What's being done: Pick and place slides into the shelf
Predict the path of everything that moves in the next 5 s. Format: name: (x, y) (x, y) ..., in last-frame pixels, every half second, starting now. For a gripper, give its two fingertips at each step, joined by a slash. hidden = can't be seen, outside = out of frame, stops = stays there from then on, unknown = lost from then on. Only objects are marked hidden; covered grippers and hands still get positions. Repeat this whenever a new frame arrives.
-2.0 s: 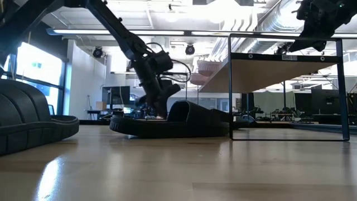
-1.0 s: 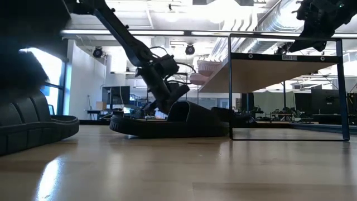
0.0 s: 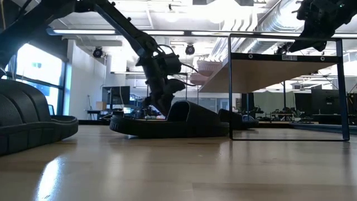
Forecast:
black slide sandal: (173, 122) (173, 122) (173, 122) (173, 122) (173, 122) (172, 122) (171, 120) (167, 116) (158, 106) (150, 96) (148, 91)
robot's left gripper: (169, 118)/(169, 118) (163, 92)/(163, 92) (158, 57)/(158, 57) (167, 64)/(165, 66) (182, 91)/(172, 106) (191, 93)/(183, 107) (200, 104)/(196, 112) (188, 95)/(188, 96) (161, 78)/(161, 78) (166, 92)/(166, 92) (171, 90)/(171, 90)
robot's right gripper: (289, 50)/(289, 50) (289, 50)/(289, 50) (289, 50)/(289, 50) (289, 50)/(289, 50) (289, 50)/(289, 50) (289, 50)/(289, 50) (289, 50)/(289, 50) (289, 50)/(289, 50) (290, 50)/(290, 50) (282, 35)/(282, 35) (306, 3)/(306, 3)

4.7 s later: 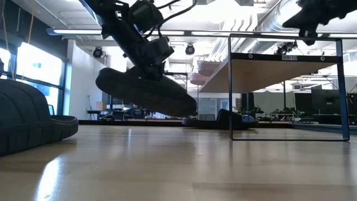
black slide sandal: (147, 92) (149, 90) (152, 89) (154, 87) (156, 86) (169, 111) (173, 115) (175, 119) stops
robot's left gripper: (169, 91)/(169, 91) (172, 89)/(172, 89) (174, 87)/(174, 87) (175, 86)/(175, 86) (176, 85)/(176, 85) (188, 105)/(188, 105) (195, 112)/(195, 112) (192, 112)/(192, 112) (192, 112)/(189, 115) (191, 107)/(184, 115) (173, 87)/(168, 94)
robot's right gripper: (284, 25)/(284, 25) outside outside outside outside outside (324, 12)/(324, 12) stops

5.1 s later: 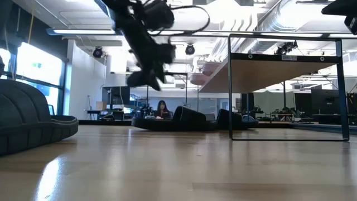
black slide sandal: (175, 121) (175, 121) (182, 121) (189, 121) (201, 121) (217, 121) (217, 121) (217, 121) (221, 121) (225, 121) (225, 121)
robot's left gripper: (165, 83)/(160, 90) (119, 98)/(121, 99) (129, 116)/(130, 116) (143, 124)/(143, 124) (156, 120)/(156, 120) (173, 121)/(173, 121) (172, 117)/(172, 117) (170, 115)/(170, 115) (178, 125)/(178, 125) (181, 123)/(181, 123) (173, 121)/(173, 121)
robot's right gripper: (323, 13)/(323, 13) (324, 13)/(324, 13) (326, 17)/(326, 17) (327, 18)/(327, 18) (327, 18)/(327, 18) (327, 18)/(327, 18) (327, 18)/(327, 18) (327, 18)/(327, 18) (327, 18)/(327, 18) (334, 41)/(334, 41) (338, 52)/(338, 52)

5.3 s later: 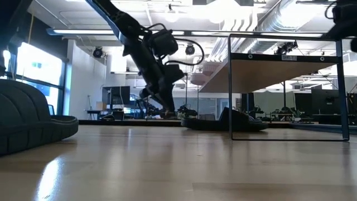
black slide sandal: (225, 121) (225, 121) (225, 121) (225, 121) (226, 121) (228, 122) (229, 122) (229, 122) (229, 122) (230, 122) (234, 122)
robot's left gripper: (173, 111)/(173, 111) (173, 109)/(173, 109) (161, 111)/(161, 111) (172, 119)/(172, 119) (180, 119)/(180, 119) (183, 122)/(183, 122) (182, 120)/(182, 120) (180, 117)/(180, 117) (184, 119)/(184, 119) (182, 123)/(182, 123) (191, 121)/(191, 121)
robot's right gripper: (325, 40)/(325, 40) (302, 3)/(302, 3) outside outside outside outside outside stops

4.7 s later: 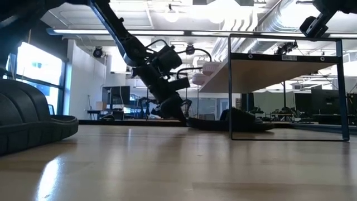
black ribbed slide sandal: (27, 119) (27, 119) (27, 119) (27, 119) (27, 119) (27, 119) (27, 119) (27, 119) (25, 120) (27, 118) (70, 118)
robot's left gripper: (185, 122)/(185, 122) (189, 122)/(189, 122) (181, 111)/(181, 111) (167, 85)/(167, 85) (148, 39)/(148, 39) (70, 50)/(69, 50) (22, 54)/(10, 42) (7, 85)/outside outside outside (34, 64)/(34, 64)

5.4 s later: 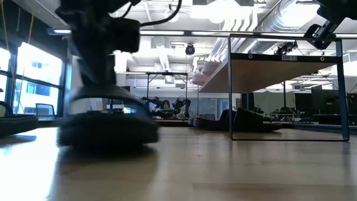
black ribbed slide sandal: (108, 119) (153, 116) (157, 118) (157, 119) (157, 118) (160, 118) (164, 119) stops
robot's left gripper: (109, 89)/(109, 89) (152, 93)/(152, 93) (151, 91)/(151, 91) (139, 102)/(139, 102) (136, 115)/(136, 115) (124, 124)/(124, 124) (123, 124)/(123, 124) (130, 118)/(130, 118) (133, 114)/(133, 114) (115, 106)/(115, 106) (117, 121)/(117, 121)

